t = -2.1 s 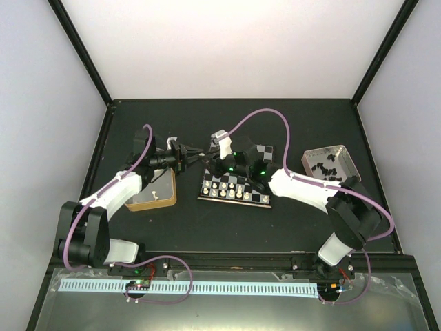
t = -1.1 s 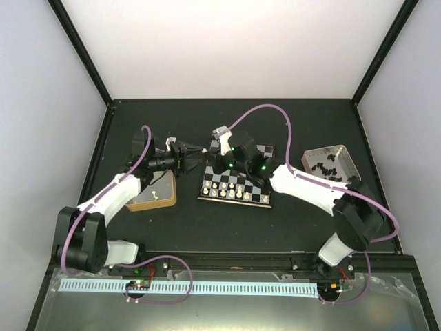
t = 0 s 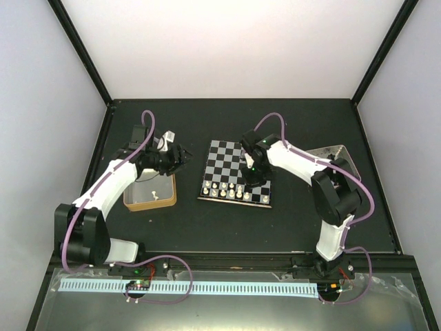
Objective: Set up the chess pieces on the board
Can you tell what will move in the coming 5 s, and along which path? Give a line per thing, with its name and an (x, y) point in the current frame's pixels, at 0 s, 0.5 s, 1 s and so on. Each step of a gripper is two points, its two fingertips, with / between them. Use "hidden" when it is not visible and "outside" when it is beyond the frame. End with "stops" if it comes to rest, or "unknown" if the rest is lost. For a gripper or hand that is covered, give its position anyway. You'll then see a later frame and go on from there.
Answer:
gold metal tin: (150, 184) (150, 184) (150, 184) (150, 184) (150, 183) (150, 181) (150, 180) (153, 180) (155, 180) (158, 180) (160, 179)
white pawn: (154, 193) (154, 193) (154, 193) (154, 193) (153, 192) (153, 191) (152, 190) (157, 187) (162, 185) (167, 182) (172, 180)
white pawn: (156, 197) (156, 197) (156, 197) (156, 197) (155, 196) (154, 195) (154, 194) (158, 192) (162, 190) (166, 188) (171, 185)
robot's left gripper: (186, 165)/(196, 157) (185, 166)/(196, 158) (180, 168)/(191, 160) (151, 185)/(165, 178) (144, 162)/(161, 161) (139, 166)/(158, 170) (141, 155)/(160, 162) (144, 154)/(161, 161) (146, 156)/(153, 159) (143, 167)/(145, 168) (140, 178)/(141, 178)
robot's right gripper: (251, 187)/(252, 187) (250, 190)/(252, 190) (247, 188)/(255, 186) (242, 175)/(251, 173) (236, 168)/(245, 167) (233, 165)/(242, 164) stops

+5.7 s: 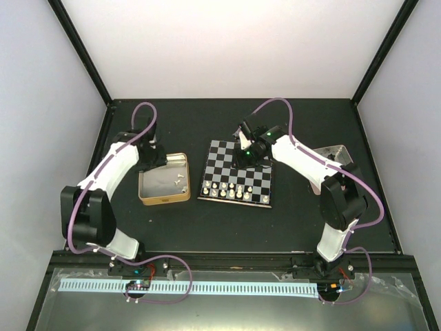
robot's left gripper: (154, 166)/(163, 163) (173, 179)/(181, 173) (175, 177)/(180, 173) (172, 177)/(178, 173) (171, 176)/(174, 175) (168, 180)/(174, 176) (172, 178)/(180, 174) (176, 177)/(182, 175) stops

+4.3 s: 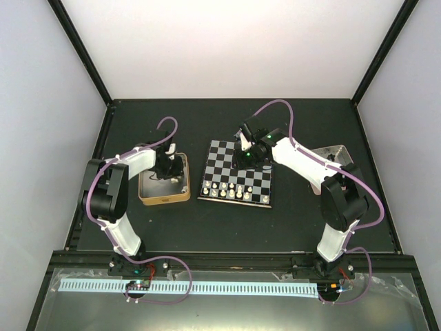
white pawn: (179, 177) hidden hidden hidden (205, 161) (206, 161) (220, 158) (235, 154) hidden hidden hidden
robot's left gripper: (177, 175)/(184, 174) (178, 176)/(182, 176) (178, 172)/(182, 172) (188, 163)/(191, 163) (204, 164)/(206, 164) (206, 163)/(208, 164) (204, 163)/(209, 165) (177, 157)/(191, 156) (168, 159)/(182, 156) stops
robot's right gripper: (233, 166)/(241, 166) (233, 166)/(241, 165) (231, 163)/(239, 163) (213, 159)/(224, 159) (204, 155)/(211, 157) (205, 158)/(209, 160) (207, 158)/(208, 159) (241, 158)/(242, 158) (256, 179)/(257, 179) (257, 186)/(258, 185) (255, 188)/(258, 188)

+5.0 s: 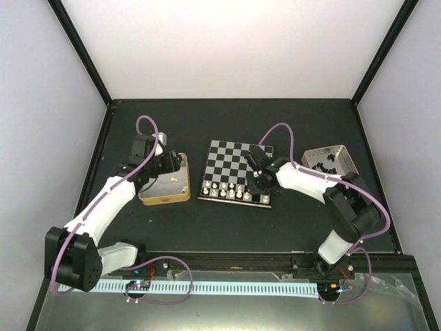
white pawn: (174, 179) (174, 179) (174, 179) (174, 179) (174, 179) hidden hidden hidden (174, 181) (176, 177) (180, 170)
robot's left gripper: (166, 160)/(181, 158) (157, 173)/(172, 167) (160, 189)/(173, 182) (160, 190)/(173, 183) (160, 190)/(173, 183) (165, 186)/(173, 181) (167, 181)/(174, 176) (167, 180)/(173, 176) (172, 180)/(177, 176) (173, 179)/(177, 177) (173, 171)/(176, 169)
robot's right gripper: (255, 188)/(258, 188) (254, 182)/(261, 181) (253, 180)/(258, 180) (254, 185)/(257, 184) (254, 186)/(258, 186) (257, 172)/(262, 172) (257, 168)/(263, 168) (257, 168)/(262, 168) (257, 168)/(262, 168) (256, 168)/(262, 168) (230, 159)/(241, 157)

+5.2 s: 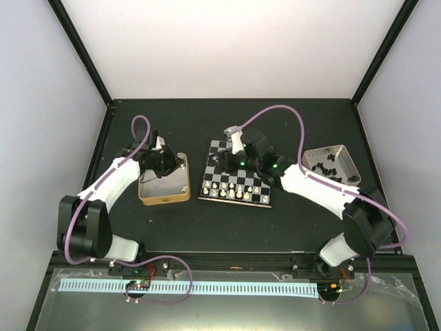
white pawn: (182, 166) (193, 162) (198, 161) (196, 160) hidden hidden hidden (265, 191) stops
robot's left gripper: (181, 165)/(183, 162) (196, 165)/(197, 161) (198, 163)/(199, 159) (198, 162)/(198, 158) (196, 166)/(200, 152) (178, 167)/(189, 159) (176, 171)/(188, 164) (167, 163)/(183, 157) (156, 154)/(174, 155) (149, 151)/(167, 157) (158, 154)/(168, 158)
robot's right gripper: (210, 157)/(222, 153) (195, 164)/(205, 159) (197, 164)/(200, 162) (198, 162)/(199, 161) (222, 162)/(223, 162) (263, 183)/(264, 183) (265, 191)/(267, 191) (262, 186)/(270, 185) (258, 174)/(267, 174) (256, 171)/(264, 171) (255, 171)/(264, 171)

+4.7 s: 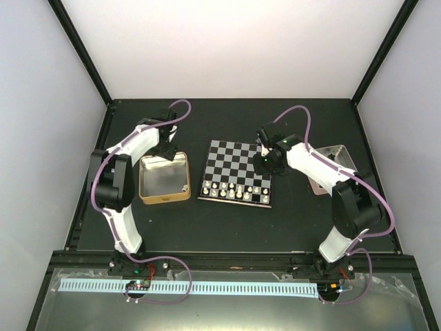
white knight: (185, 188) (189, 181) (193, 172) (189, 165) (189, 165) hidden (190, 166) (188, 167) (187, 167) hidden (214, 157)
robot's left gripper: (152, 150)/(170, 156) (158, 154)/(165, 158) (152, 165)/(155, 166) (147, 167)/(155, 168) (171, 163)/(182, 160) (186, 168)/(194, 164) (186, 164)/(193, 161) (185, 168)/(190, 166) (186, 165)/(189, 164) (189, 163)/(193, 162) (212, 158)/(215, 160)
robot's right gripper: (255, 171)/(264, 171) (255, 171)/(264, 171) (251, 168)/(260, 168) (251, 168)/(259, 168) (250, 168)/(259, 168) (251, 169)/(259, 169) (250, 168)/(259, 169) (251, 169)/(259, 169) (251, 169)/(259, 169) (238, 167)/(247, 168) (219, 153)/(226, 156)

